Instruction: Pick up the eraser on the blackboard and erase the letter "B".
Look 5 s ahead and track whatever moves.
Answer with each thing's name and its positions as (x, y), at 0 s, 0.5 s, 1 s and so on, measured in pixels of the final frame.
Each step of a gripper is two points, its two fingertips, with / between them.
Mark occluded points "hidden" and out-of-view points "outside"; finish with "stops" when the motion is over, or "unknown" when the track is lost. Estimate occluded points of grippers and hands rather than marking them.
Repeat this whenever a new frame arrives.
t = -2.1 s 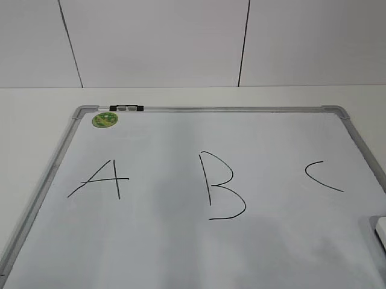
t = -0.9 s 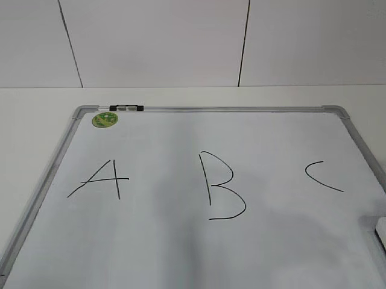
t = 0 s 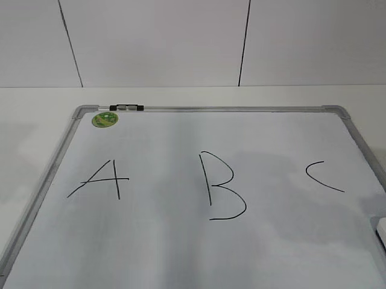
white eraser: (382, 234) (382, 234) (382, 234) (382, 234) (382, 234) (382, 234) (382, 234) (382, 234) (382, 235) (381, 238) (380, 243)
whiteboard with grey frame: (205, 205) (205, 205) (205, 205) (205, 205) (205, 205) (205, 205) (205, 205) (205, 205) (204, 205) (200, 206) (197, 207)
left gripper: outside outside (0, 175)/(0, 175) (2, 174)/(18, 174) (14, 168)/(36, 168) (22, 175)/(43, 175) (26, 181)/(45, 182) (35, 185)/(46, 186) (36, 186)/(44, 186) (32, 187)/(40, 187) (27, 188)/(35, 188)

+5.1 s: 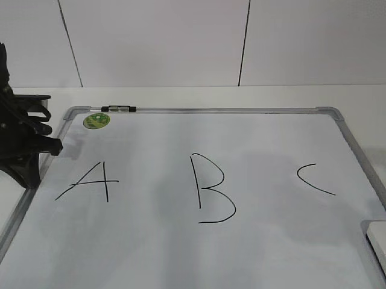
right gripper: outside outside outside outside outside (385, 250)/(385, 238) (383, 252)/(385, 240) (384, 256)/(385, 244) (385, 261)/(385, 247) (385, 263)/(385, 250) (385, 266)/(385, 252)

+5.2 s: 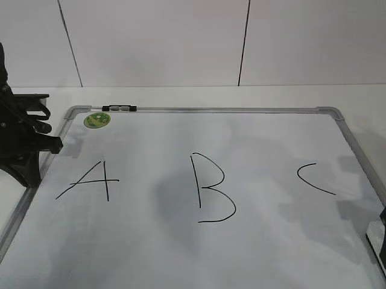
white eraser: (379, 243) (379, 243) (379, 243) (376, 236) (368, 219) (360, 202) (303, 189) (268, 187) (233, 184) (213, 187) (200, 198)
right gripper: (385, 267)/(385, 253) (383, 269)/(385, 255) (381, 273)/(385, 258) (372, 263)/(385, 249) (353, 235)/(385, 223) (334, 206)/(385, 197) (277, 192)/(326, 176) (245, 192)/(287, 174) (212, 192)/(249, 172) (192, 197)/(227, 174) (178, 209)/(213, 182)

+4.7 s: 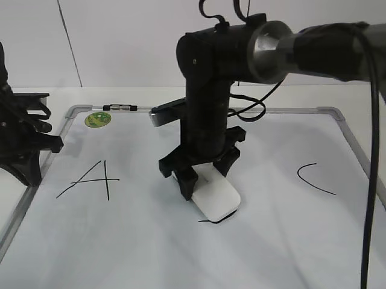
white eraser: (209, 190) (193, 204) (202, 194) (226, 175) (230, 166) (210, 164) (212, 153) (219, 139) (227, 125) (235, 154) (244, 196)
right gripper: (188, 200)/(223, 176) (170, 215)/(205, 187) (180, 203)/(216, 180) (205, 182)/(242, 166) (209, 173)/(245, 157) (189, 172)/(223, 153) (191, 160)/(226, 142) (198, 145)/(235, 130) (206, 131)/(244, 117) (212, 159)/(252, 142) (218, 201)/(260, 180)

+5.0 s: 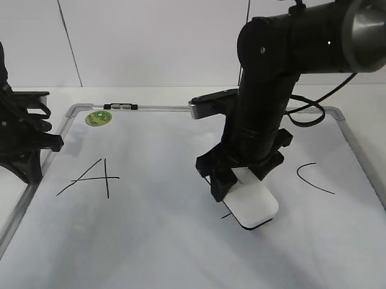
white eraser: (244, 196) (243, 200) (242, 205) (205, 225) (215, 206) (249, 190) (307, 167) (351, 165) (360, 164) stops
left gripper: (28, 184)/(37, 184) (28, 184)/(37, 184) (27, 184)/(36, 184) (27, 184)/(36, 184) (28, 184)/(37, 184) (28, 184)/(37, 184) (27, 184)/(36, 184) (27, 185)/(36, 185) (27, 186)/(36, 186) (23, 190)/(32, 190) (22, 190)/(31, 190)
right gripper: (218, 201)/(260, 180) (217, 205)/(260, 186) (217, 209)/(259, 192) (179, 230)/(222, 209) (190, 208)/(234, 195) (224, 191)/(268, 180) (283, 166)/(328, 159) (326, 165)/(374, 159) (335, 165)/(383, 157) stops

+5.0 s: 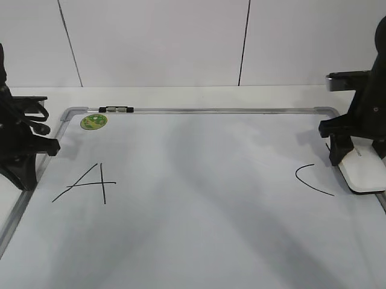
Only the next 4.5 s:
left gripper: (22, 190)/(31, 190) (22, 190)/(31, 190) (22, 191)/(31, 191) (22, 191)/(31, 191) (22, 191)/(31, 191) (22, 191)/(31, 191) (20, 190)/(34, 190) (17, 189)/(38, 189) (11, 159)/(26, 159) (0, 106)/(2, 104)
right gripper: (334, 166)/(382, 158) (332, 173)/(378, 165) (332, 172)/(378, 164) (333, 172)/(378, 164) (333, 171)/(377, 166) (331, 156)/(372, 154) (334, 132)/(375, 132) (337, 106)/(379, 107) outside outside

